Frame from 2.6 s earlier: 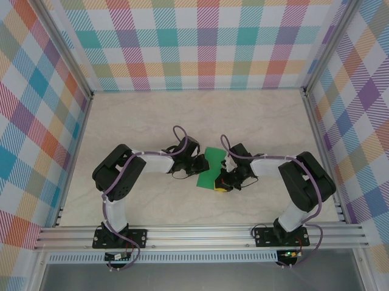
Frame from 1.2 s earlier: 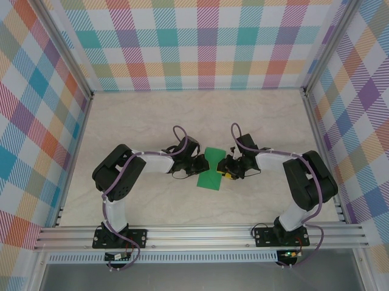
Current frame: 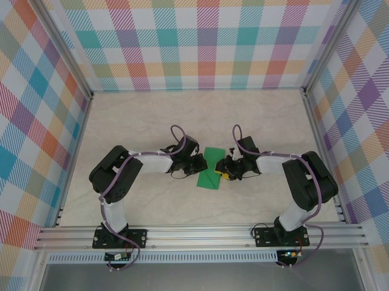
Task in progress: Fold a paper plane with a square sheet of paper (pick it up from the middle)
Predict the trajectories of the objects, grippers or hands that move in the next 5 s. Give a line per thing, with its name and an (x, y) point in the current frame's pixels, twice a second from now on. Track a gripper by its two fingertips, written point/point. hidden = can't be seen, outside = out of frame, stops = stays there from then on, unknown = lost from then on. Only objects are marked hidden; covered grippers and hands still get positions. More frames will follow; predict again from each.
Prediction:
green folded paper sheet: (211, 168) (210, 167) (219, 156) (232, 168) (220, 171) (210, 173) stops
robot's left gripper: (205, 168)/(206, 168) (202, 162)/(205, 161) (172, 159)/(179, 156) (143, 167)/(152, 161) (139, 170)/(149, 164) (170, 170)/(176, 168) (200, 161)/(203, 159) (204, 176)/(213, 176) (207, 185)/(221, 195) (211, 184)/(223, 197) (213, 185)/(218, 190)
robot's right gripper: (215, 171)/(219, 174) (215, 172)/(215, 172) (221, 161)/(221, 161) (231, 169)/(231, 169) (194, 177)/(204, 175) (211, 166)/(222, 169) (217, 167)/(225, 171) (214, 167)/(216, 168) stops

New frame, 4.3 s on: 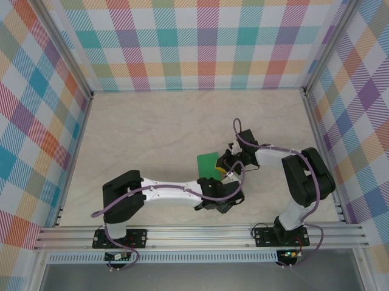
robot's left gripper: (213, 186)/(227, 200) (211, 184)/(220, 192) (215, 186)/(217, 187) (207, 184)/(207, 184) (206, 181)/(206, 181) (204, 178)/(204, 178) (199, 177)/(199, 177) stops
robot's right gripper: (215, 168)/(216, 168) (215, 168)/(216, 169) (216, 169)/(218, 171) (219, 163)/(222, 165) (210, 161)/(211, 161) (212, 165)/(213, 166) stops

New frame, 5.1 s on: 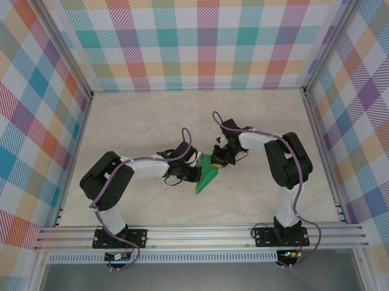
robot's right gripper: (212, 165)/(213, 166) (212, 158)/(213, 158) (204, 176)/(204, 176) (206, 181)/(206, 181) (207, 176)/(207, 176) (209, 177)/(209, 177) (213, 172)/(213, 172) (214, 172)/(215, 172) (215, 173)/(215, 173) (206, 174)/(206, 174) (207, 176)/(207, 176)

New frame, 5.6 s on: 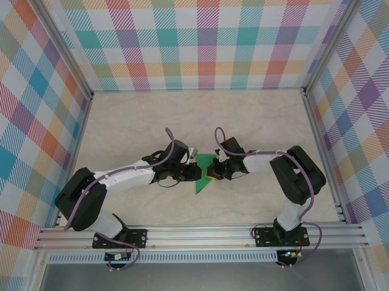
robot's left gripper: (200, 176)/(202, 176) (206, 187)/(207, 187) (204, 188)/(205, 188) (204, 189)/(204, 189) (201, 189)/(201, 189) (198, 190)/(198, 190) (194, 192)/(195, 192) (189, 194)/(190, 194) (200, 182)/(201, 182) (199, 185)/(199, 185) (199, 185)/(199, 185)

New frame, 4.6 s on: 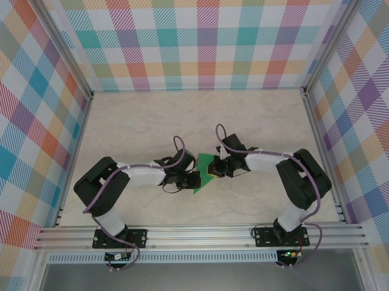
robot's left gripper: (199, 185)/(199, 185) (199, 185)/(199, 185) (199, 185)/(199, 185) (199, 185)/(199, 185) (199, 185)/(199, 185) (199, 185)/(199, 185) (198, 184)/(198, 184) (198, 180)/(199, 180) (207, 183)/(207, 183) (205, 185)/(205, 185) (203, 186)/(203, 186)
robot's right gripper: (208, 174)/(208, 174) (204, 183)/(204, 183) (204, 184)/(204, 184) (205, 181)/(205, 181) (213, 174)/(213, 174) (218, 168)/(218, 168) (207, 174)/(207, 174) stops

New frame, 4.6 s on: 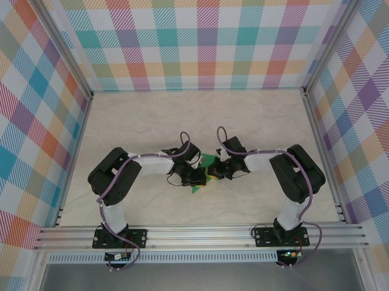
robot's left gripper: (205, 185)/(205, 185) (201, 186)/(201, 186) (194, 188)/(195, 188) (184, 190)/(185, 189) (191, 175)/(193, 174) (188, 185)/(190, 185) (183, 190)/(185, 189) (193, 175)/(196, 174) (198, 175)/(199, 175) (195, 175)/(200, 175) (195, 182)/(204, 184)
robot's right gripper: (207, 175)/(207, 175) (207, 175)/(207, 175) (207, 175)/(207, 175) (207, 176)/(207, 176) (207, 176)/(207, 176) (207, 176)/(207, 176) (208, 177)/(208, 177) (212, 171)/(216, 171) (213, 176)/(220, 179) (208, 171)/(210, 172) (207, 170)/(210, 171)

